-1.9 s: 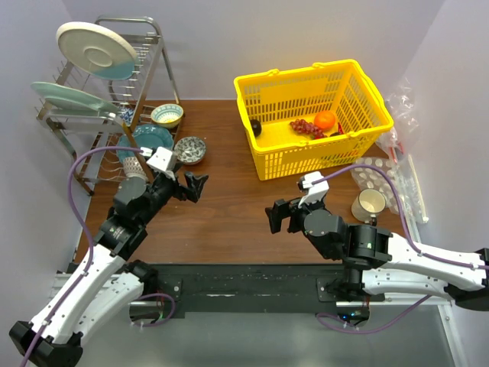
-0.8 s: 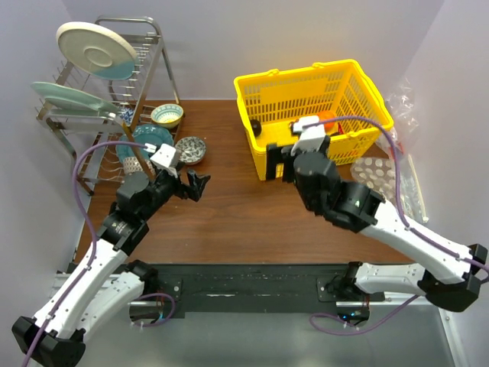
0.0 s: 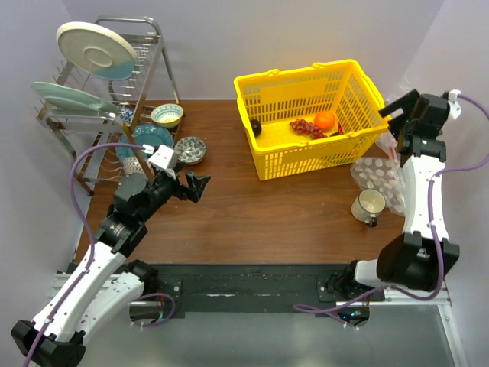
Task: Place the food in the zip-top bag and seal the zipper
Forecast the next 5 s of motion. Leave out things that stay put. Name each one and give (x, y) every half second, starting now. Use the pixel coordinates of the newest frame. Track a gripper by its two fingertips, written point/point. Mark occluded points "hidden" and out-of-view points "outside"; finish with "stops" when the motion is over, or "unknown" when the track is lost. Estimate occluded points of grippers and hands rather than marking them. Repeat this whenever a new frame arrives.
clear zip-top bag with orange zipper: (393, 144) (393, 144) (393, 144) (393, 144) (395, 141) (404, 140) (421, 138) (313, 114) (268, 141) (232, 159) (236, 196)
robot's right gripper: (384, 109)/(400, 132) (395, 132)/(398, 158) (392, 137)/(389, 161) (390, 131)/(384, 153) (391, 140)/(391, 140) (408, 137)/(408, 137) (414, 118)/(414, 118) (323, 100)/(323, 100) (274, 143)/(274, 143) (248, 170)/(248, 170) (225, 155)/(225, 155)

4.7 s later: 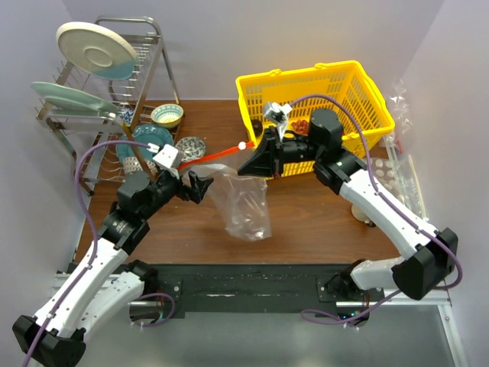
clear zip-top bag with orange zipper: (236, 193) (236, 198) (237, 204) (241, 210) (246, 201) (250, 191) stops
robot's left gripper: (190, 165)/(212, 177) (183, 162)/(207, 174) (185, 163)/(209, 174) (189, 167)/(211, 170) (194, 162)/(215, 159) (193, 153)/(214, 149) (201, 163)/(221, 156) (203, 168)/(222, 160) (211, 168)/(228, 160) (214, 165)/(230, 158) (221, 164)/(230, 159)
robot's right gripper: (237, 171)/(237, 171) (232, 156)/(232, 156) (248, 182)/(248, 182) (257, 191)/(257, 191) (261, 191)/(261, 191) (253, 172)/(253, 172) (256, 185)/(256, 185) (254, 185)/(254, 185) stops

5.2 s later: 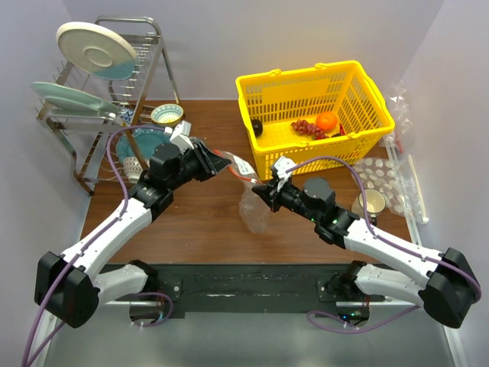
robot's left gripper: (226, 163)/(230, 161) (230, 165)/(236, 164) (230, 165)/(236, 163) (232, 167)/(238, 166) (237, 165)/(237, 165) (231, 153)/(231, 153) (203, 155)/(220, 154) (203, 185)/(212, 180) (211, 186)/(216, 175) stops
robot's right gripper: (252, 188)/(252, 188) (252, 189)/(252, 189) (252, 190)/(252, 190) (251, 192)/(251, 192) (250, 195)/(251, 193) (247, 197)/(252, 189) (253, 190)/(253, 189) (255, 186)/(255, 186) stops

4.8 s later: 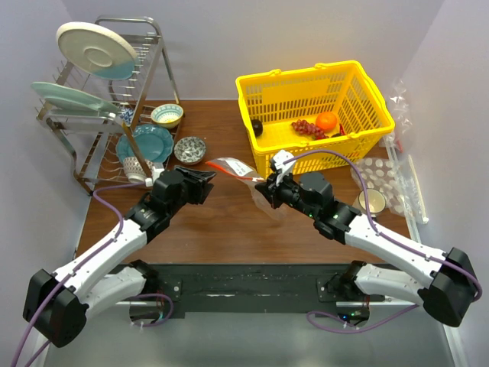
clear zip-top bag with orange zipper: (251, 186) (251, 186) (251, 186) (251, 186) (251, 187) (239, 169) (210, 168) (197, 181) (203, 194) (208, 194) (208, 194)
robot's left gripper: (212, 184)/(214, 173) (214, 179)/(216, 168) (216, 178)/(217, 168) (218, 177)/(220, 166) (222, 168)/(223, 161) (223, 154)/(223, 154) (204, 117)/(204, 117) (221, 172)/(221, 172) (224, 177)/(224, 177) (229, 180)/(229, 180) (228, 181)/(228, 181)
robot's right gripper: (256, 186)/(256, 185) (256, 185)/(256, 185) (255, 186)/(255, 186) (254, 187)/(254, 187) (253, 191)/(253, 191) (249, 195)/(257, 186) (251, 193)/(263, 181) (238, 199)/(246, 196) (239, 181)/(249, 184) (233, 178)/(243, 182) (233, 179)/(237, 180)

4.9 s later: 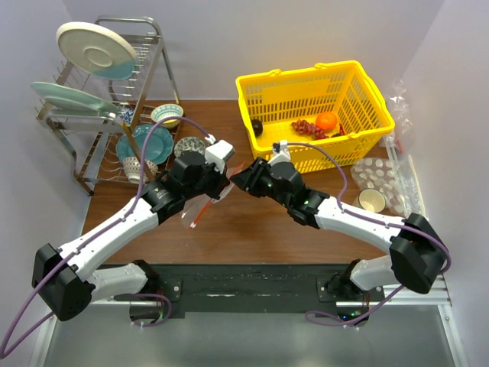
clear zip-top bag with orange zipper: (208, 194) (210, 195) (211, 196) (215, 193) (226, 186) (227, 182) (227, 180) (219, 181) (229, 176) stops
robot's left gripper: (229, 181)/(229, 181) (220, 175)/(220, 175) (223, 171)/(223, 171) (231, 169)/(231, 169) (235, 182)/(247, 191) (225, 180)/(236, 186) (220, 182)/(220, 182) (213, 186)/(213, 186) (216, 181)/(216, 181) stops
robot's right gripper: (231, 178)/(237, 180) (240, 182)/(240, 182) (245, 183)/(249, 184) (242, 191)/(242, 191) (247, 186)/(248, 186) (251, 187)/(251, 187) (258, 192)/(258, 192) (257, 198)/(257, 198) (257, 192)/(266, 190) (271, 160)/(285, 157) (310, 97)/(324, 98)

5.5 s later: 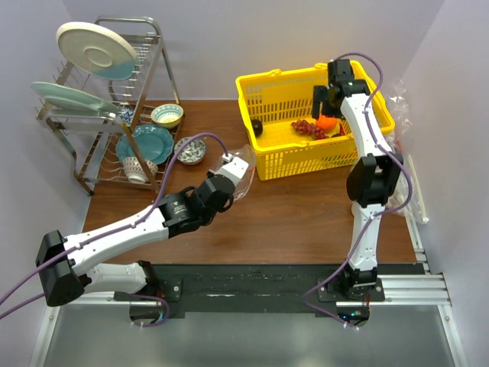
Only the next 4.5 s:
red chili pepper: hidden hidden hidden (322, 127) (309, 103) (291, 120) (277, 160) (269, 178) (263, 181) (257, 179)
robot's right gripper: (319, 118)/(342, 118) (311, 146)/(332, 144) (319, 147)/(326, 146) (320, 127)/(327, 126) (303, 89)/(309, 89) (274, 122)/(276, 119) (275, 159)/(277, 153) (268, 176)/(269, 171) (260, 179)/(261, 174) (259, 175)/(258, 170)

